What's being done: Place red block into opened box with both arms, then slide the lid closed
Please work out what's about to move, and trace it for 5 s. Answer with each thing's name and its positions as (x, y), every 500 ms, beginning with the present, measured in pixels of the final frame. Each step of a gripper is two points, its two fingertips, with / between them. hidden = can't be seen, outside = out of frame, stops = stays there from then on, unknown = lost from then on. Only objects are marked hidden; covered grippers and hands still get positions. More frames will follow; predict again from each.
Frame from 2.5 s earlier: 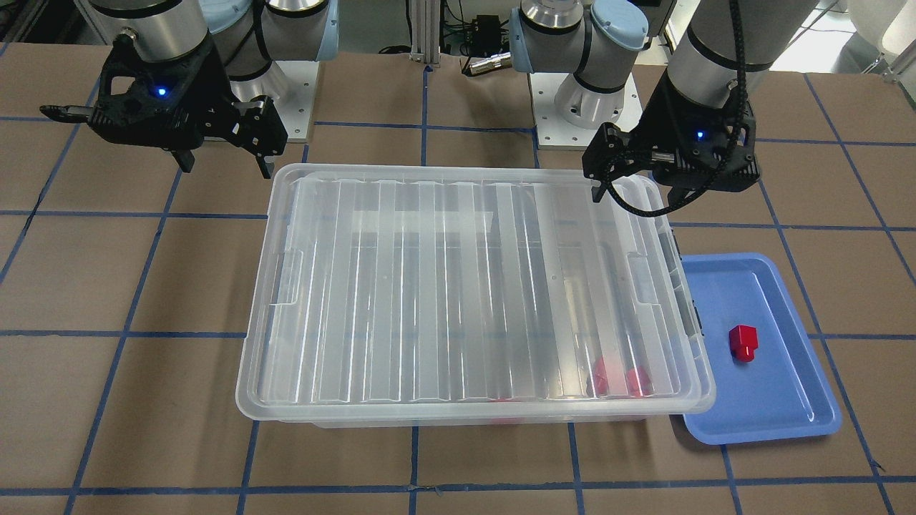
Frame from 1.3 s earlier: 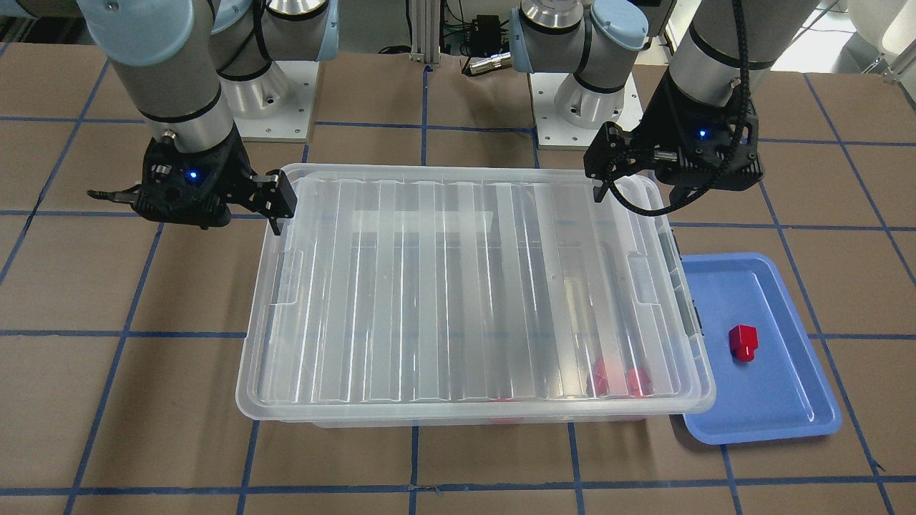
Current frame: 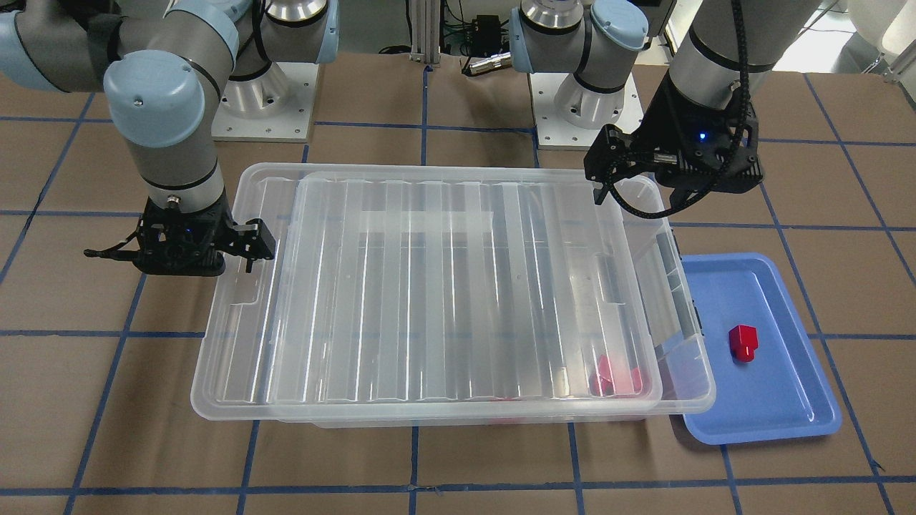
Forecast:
clear plastic lid: (426, 286) (395, 286) (374, 285) (354, 284) (336, 283) stops
robot's left gripper: (668, 207)/(599, 201) (669, 207)/(599, 201) (669, 210)/(600, 204) (669, 213)/(599, 208) (684, 218)/(615, 214) (769, 271)/(709, 269) (803, 325)/(749, 315) (783, 351)/(735, 339) (754, 348)/(710, 337) (744, 345)/(711, 338) (745, 344)/(726, 340)
robot's right gripper: (250, 268)/(185, 266) (211, 268)/(144, 264) (180, 265)/(113, 258) (157, 263)/(87, 257) (146, 261)/(76, 256) (145, 243)/(72, 237) (208, 189)/(131, 188) (263, 176)/(192, 170) stops

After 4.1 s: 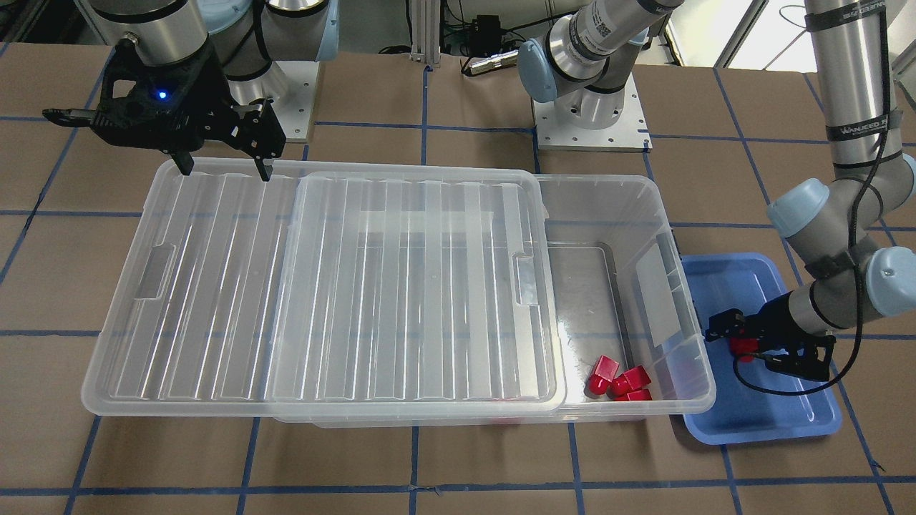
red block: (743, 342) (747, 342) (751, 343) (739, 338) (709, 326) (680, 314) (632, 313) (602, 310) (592, 311) (590, 318) (590, 318)
robot's left gripper: (752, 347)/(708, 337) (743, 345)/(713, 338) (748, 344)/(729, 340) (781, 331)/(759, 327) (801, 313)/(774, 308) (690, 311)/(662, 307) (628, 309)/(603, 306) (605, 311)/(583, 308) (596, 304)/(575, 302) (606, 308)/(574, 305) (634, 310)/(581, 305)
robot's right gripper: (264, 175)/(193, 169) (262, 174)/(190, 168) (261, 174)/(189, 168) (261, 174)/(188, 168) (259, 173)/(187, 167) (256, 175)/(183, 169) (257, 174)/(184, 169) (255, 175)/(182, 169) (206, 180)/(130, 177) (94, 176)/(19, 170) (102, 207)/(35, 201)

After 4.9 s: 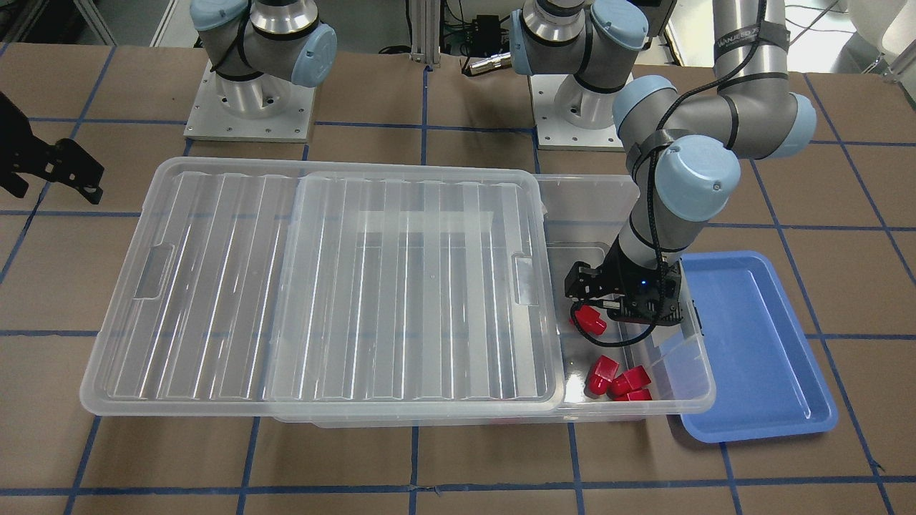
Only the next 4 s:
clear plastic lid: (336, 283) (347, 284) (357, 285) (391, 285) (434, 285) (467, 285) stops
robot's left gripper: (630, 311)/(578, 306) (659, 286)/(597, 280) (675, 236)/(606, 229) (679, 226)/(609, 218) stops
robot's right gripper: (94, 195)/(25, 189) (125, 230)/(63, 225) (144, 233)/(82, 228) (205, 235)/(143, 234) (254, 233)/(192, 236) (248, 232)/(184, 235) (264, 169)/(190, 169) (273, 144)/(198, 144) (274, 144)/(199, 143)

